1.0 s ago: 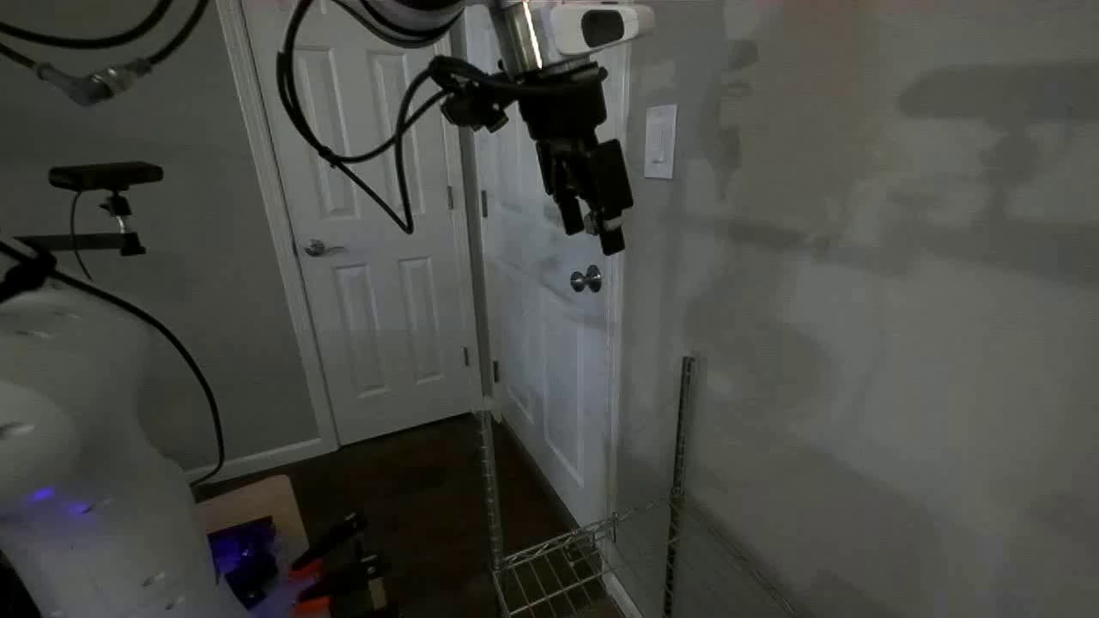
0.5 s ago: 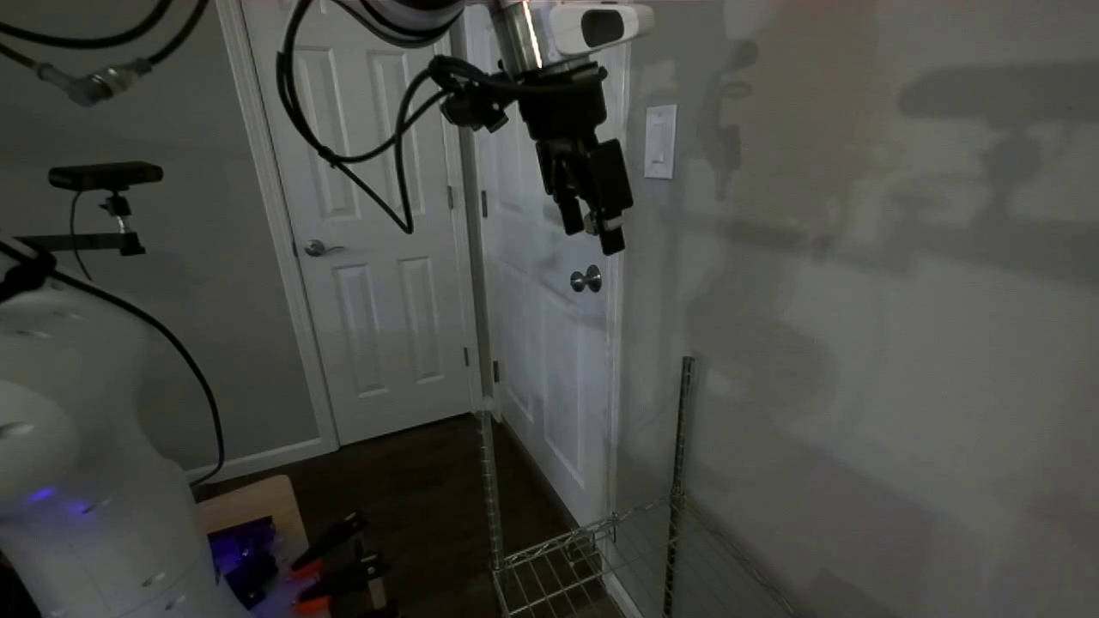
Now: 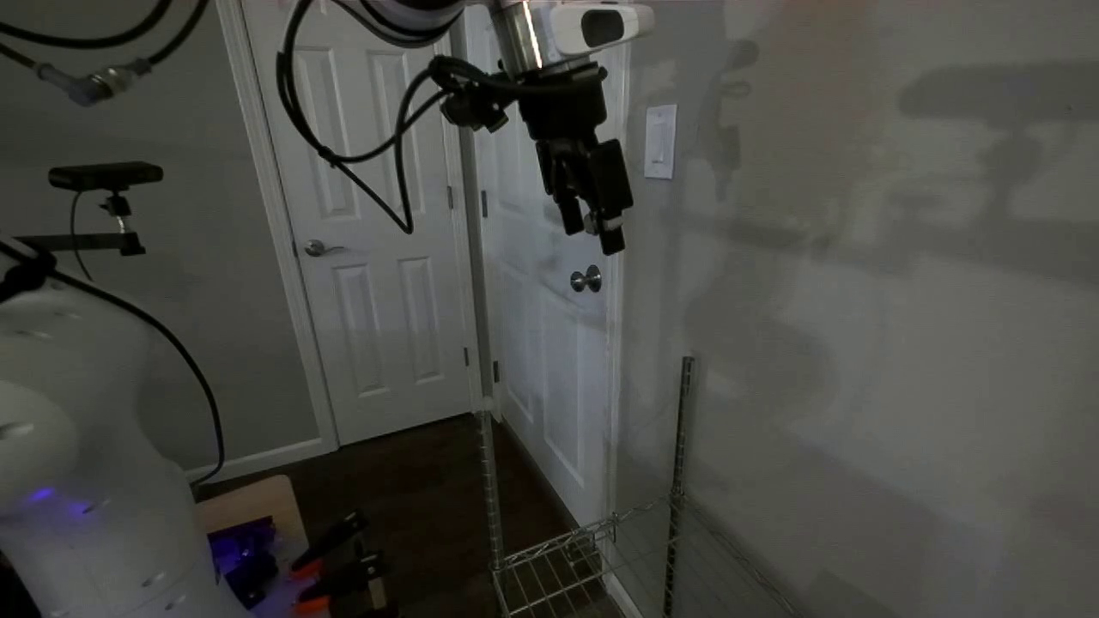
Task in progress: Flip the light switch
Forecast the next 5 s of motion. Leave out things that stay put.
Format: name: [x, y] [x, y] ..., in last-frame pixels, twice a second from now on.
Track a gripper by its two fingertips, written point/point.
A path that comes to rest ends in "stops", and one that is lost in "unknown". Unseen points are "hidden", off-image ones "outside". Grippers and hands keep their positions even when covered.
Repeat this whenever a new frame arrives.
gripper: [613, 251]/[578, 234] [613, 251]/[578, 234] [613, 251]/[578, 234] [601, 251]/[566, 235] [550, 238]/[515, 227] [540, 204]/[514, 201] [535, 179]/[528, 178] [539, 169]/[538, 169] [539, 169]/[538, 169] [547, 166]/[545, 166] [569, 154]/[568, 154]

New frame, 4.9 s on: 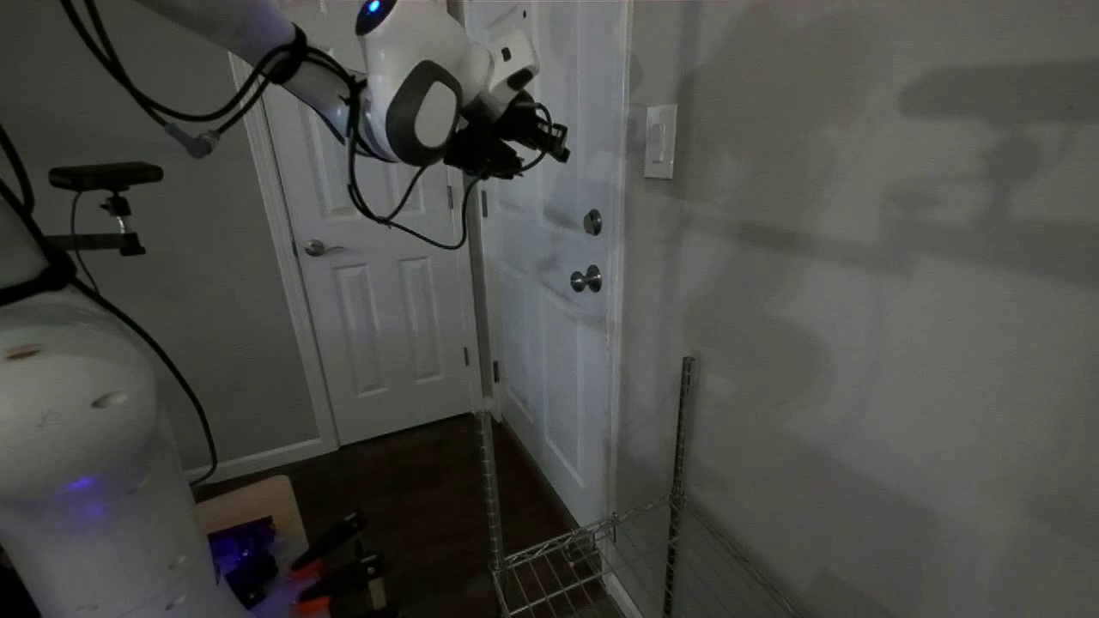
gripper: [565, 157]/[564, 156] [584, 145]/[583, 145] [603, 135]/[601, 135] [615, 139]/[614, 139] [626, 140]/[625, 139] [644, 150]/[642, 150] [645, 149]/[644, 149] [652, 123]/[650, 123] [647, 120]/[645, 119] [632, 132]/[631, 132] [640, 137]/[639, 137]

